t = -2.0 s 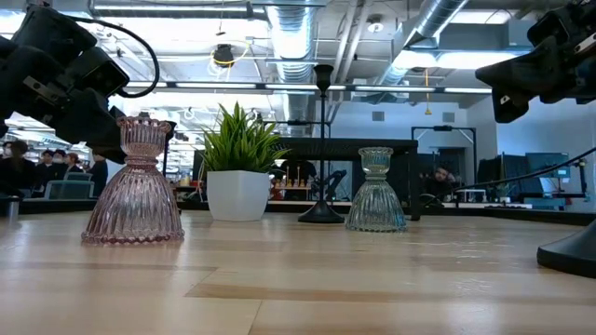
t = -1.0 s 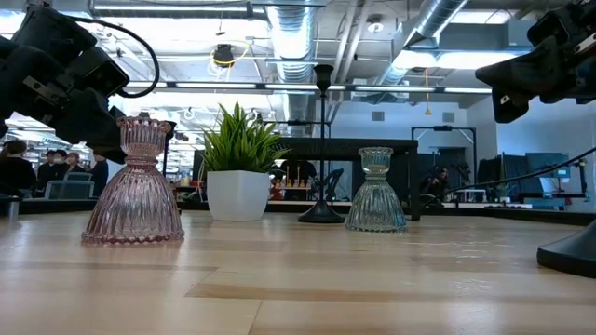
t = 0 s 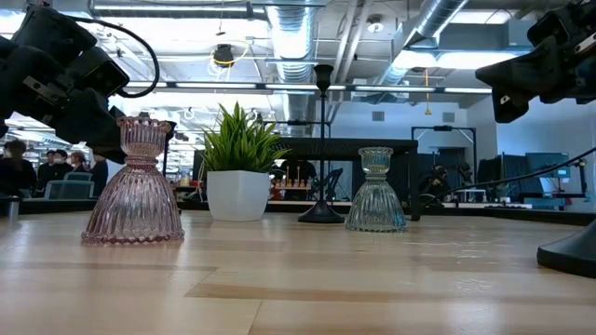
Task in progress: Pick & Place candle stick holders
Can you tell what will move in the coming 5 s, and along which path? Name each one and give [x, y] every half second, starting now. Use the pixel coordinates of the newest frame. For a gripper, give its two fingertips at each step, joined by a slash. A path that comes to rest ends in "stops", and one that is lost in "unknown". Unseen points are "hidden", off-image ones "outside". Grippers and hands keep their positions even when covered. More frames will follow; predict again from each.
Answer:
robot's left gripper: [138, 147]/[138, 147] [138, 147]/[137, 147] [139, 146]/[138, 145] [144, 137]/[144, 136] [162, 143]/[162, 143] [173, 124]/[173, 124] [182, 95]/[182, 94] [239, 86]/[239, 86] [300, 72]/[300, 72] [309, 98]/[312, 96] [309, 98]/[315, 91]

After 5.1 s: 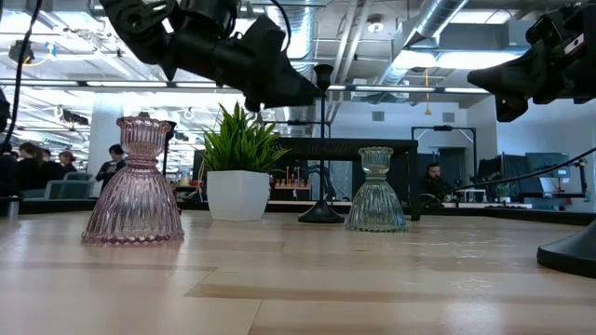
robot's left gripper: [312, 100]/[318, 93] [322, 105]/[328, 98] [324, 102]/[328, 97] [325, 100]/[327, 98] [325, 99]/[327, 98] [323, 103]/[328, 98] [323, 106]/[330, 98] [324, 106]/[331, 96] [336, 110]/[345, 100] [339, 107]/[344, 100] [341, 105]/[342, 104]

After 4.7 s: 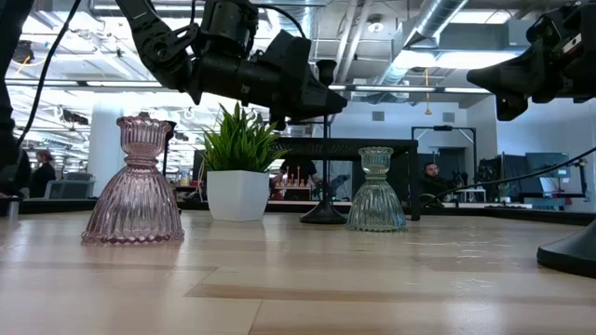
black metal candlestick holder: [325, 142] [326, 142] [315, 137] [298, 67] [296, 28] [293, 67] [292, 99] [293, 102] stops
robot's left gripper: [340, 106]/[343, 102] [341, 105]/[341, 104] [335, 105]/[336, 104] [303, 15]/[303, 15] [301, 2]/[301, 2] [290, 70]/[290, 70] [299, 81]/[299, 80] [300, 82]/[300, 82] [297, 85]/[301, 83] [299, 84]/[308, 79] [298, 84]/[309, 77]

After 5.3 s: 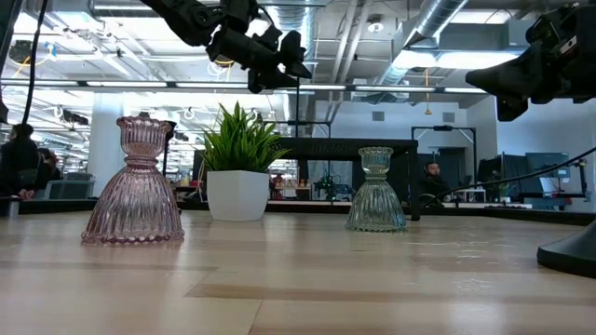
robot's left gripper: [298, 83]/[309, 76] [292, 74]/[302, 67] [283, 60]/[290, 51] [283, 17]/[282, 13] [288, 19]/[288, 18] outside [226, 21]/[226, 21] [192, 56]/[192, 56] [182, 61]/[182, 60] [184, 46]/[183, 46] [184, 40]/[184, 39]
robot's right gripper: [467, 80]/[467, 80] [467, 81]/[467, 81] [467, 81]/[467, 81] [467, 81]/[467, 81] [467, 81]/[467, 81] [467, 81]/[467, 81] [467, 81]/[467, 81] [467, 81]/[467, 81] [514, 57]/[514, 57] [536, 74]/[536, 74] [581, 59]/[539, 78]

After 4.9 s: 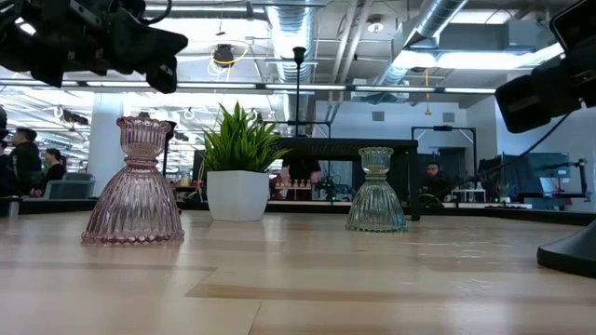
black metal candlestick holder: [572, 249] [572, 249] [573, 249] [574, 249] [580, 253] [581, 229] [522, 89] [437, 44] [383, 52] [340, 65] [346, 93]
robot's right gripper: [576, 63]/[542, 79] [576, 54]/[525, 78] outside/[541, 42] outside/[572, 17] outside outside outside outside outside [336, 52]/[336, 52] [341, 74]/[341, 74]

